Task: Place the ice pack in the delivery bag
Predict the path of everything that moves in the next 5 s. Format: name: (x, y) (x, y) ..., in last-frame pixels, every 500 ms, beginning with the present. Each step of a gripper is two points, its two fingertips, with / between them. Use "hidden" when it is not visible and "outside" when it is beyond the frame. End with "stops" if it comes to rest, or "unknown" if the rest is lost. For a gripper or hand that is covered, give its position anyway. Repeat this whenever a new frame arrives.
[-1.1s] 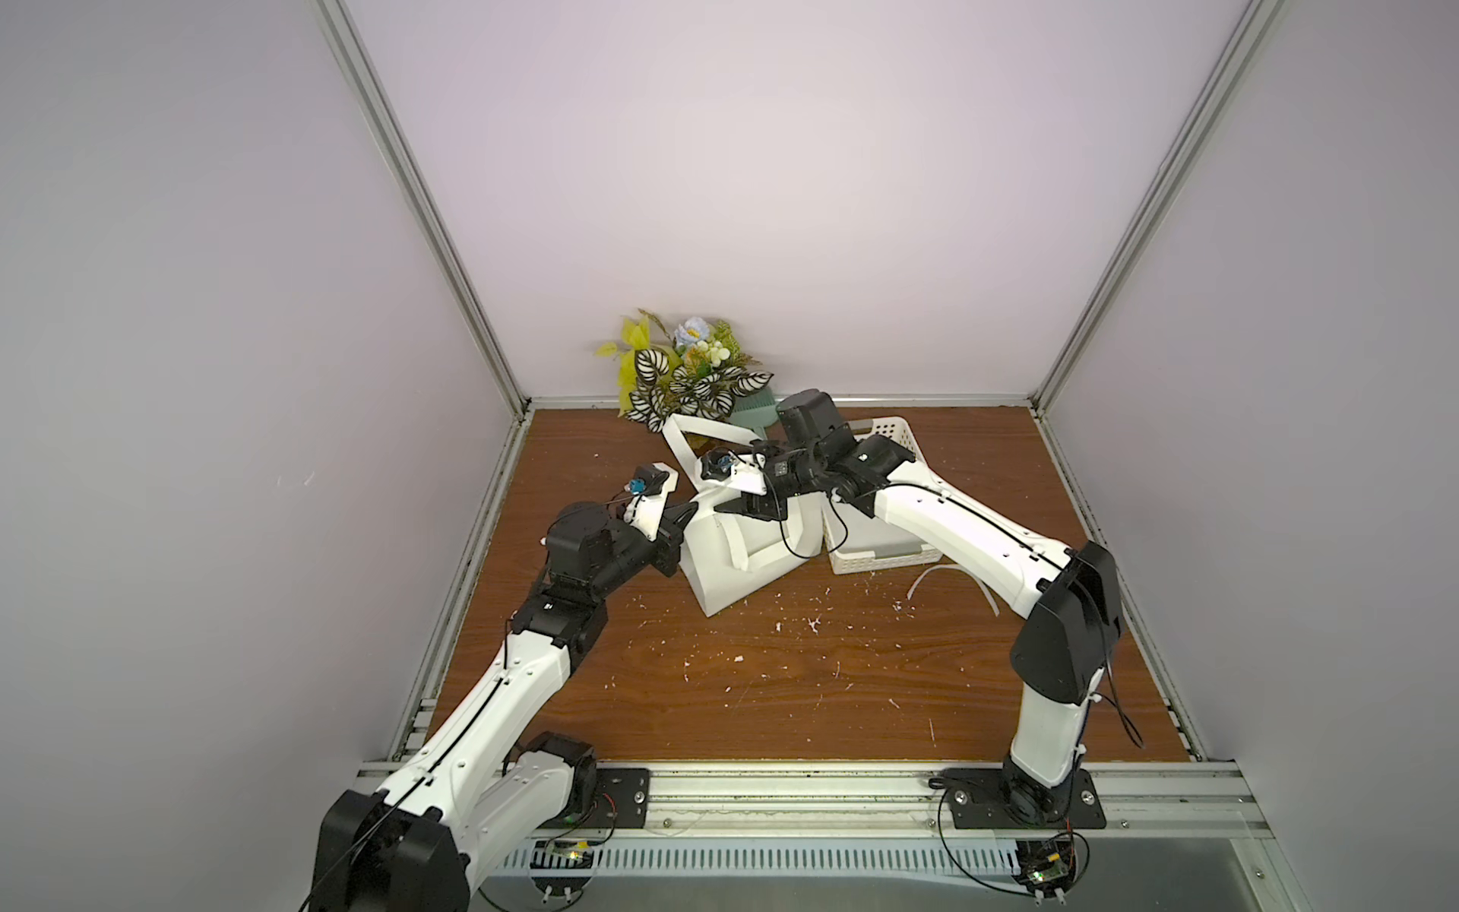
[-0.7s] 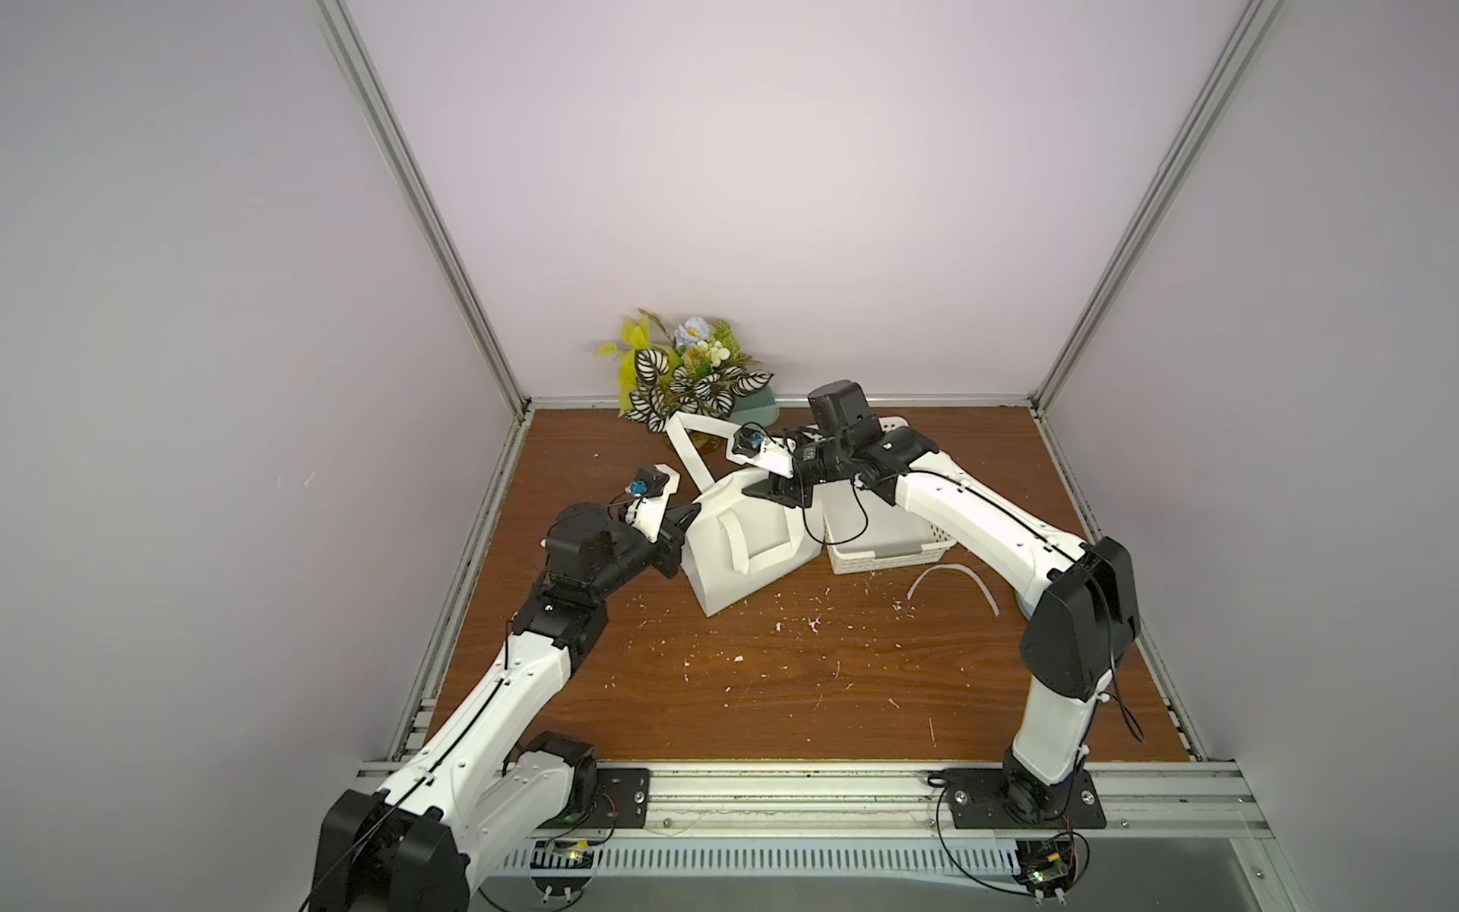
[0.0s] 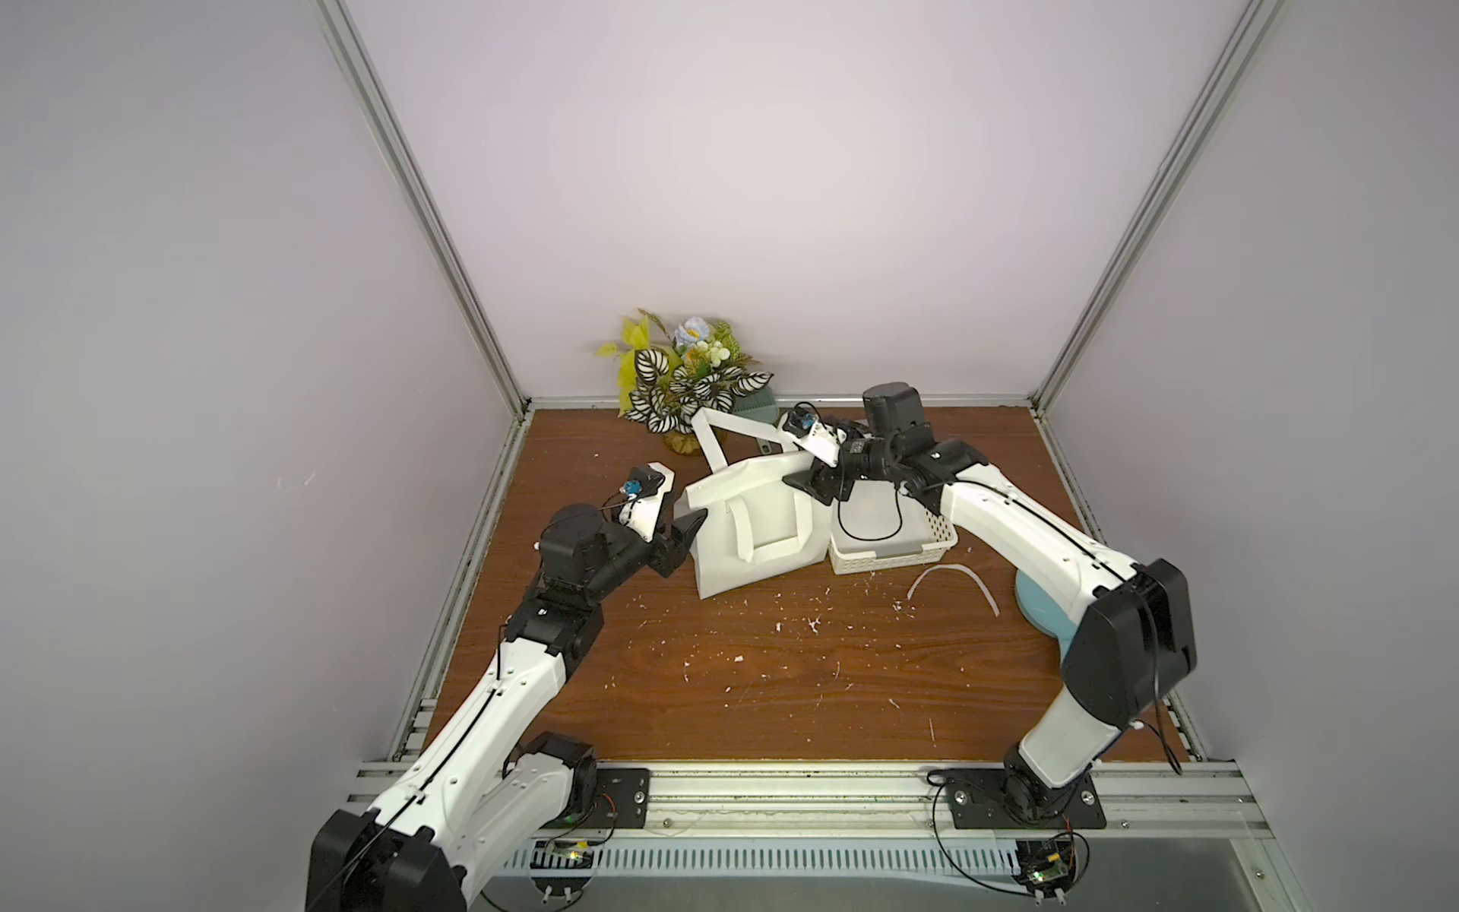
robot's left gripper: (677, 493)/(704, 511) (690, 417)/(722, 445) (740, 452)/(769, 488) (755, 461)/(773, 486) (759, 472)/(768, 483) (763, 479)/(763, 480) (747, 456)/(777, 497) (607, 407)/(671, 419) (541, 553)/(597, 538) (553, 530)/(608, 519) (558, 533)/(614, 525)
robot's right gripper: (782, 479)/(797, 440) (808, 480)/(832, 440) (820, 496)/(845, 459) (820, 497)/(845, 460) (820, 498)/(845, 461) (820, 498)/(845, 460) (826, 497)/(857, 458) (900, 470)/(959, 454) (951, 507)/(1011, 510) (948, 518)/(1006, 520) (946, 524)/(1004, 524)

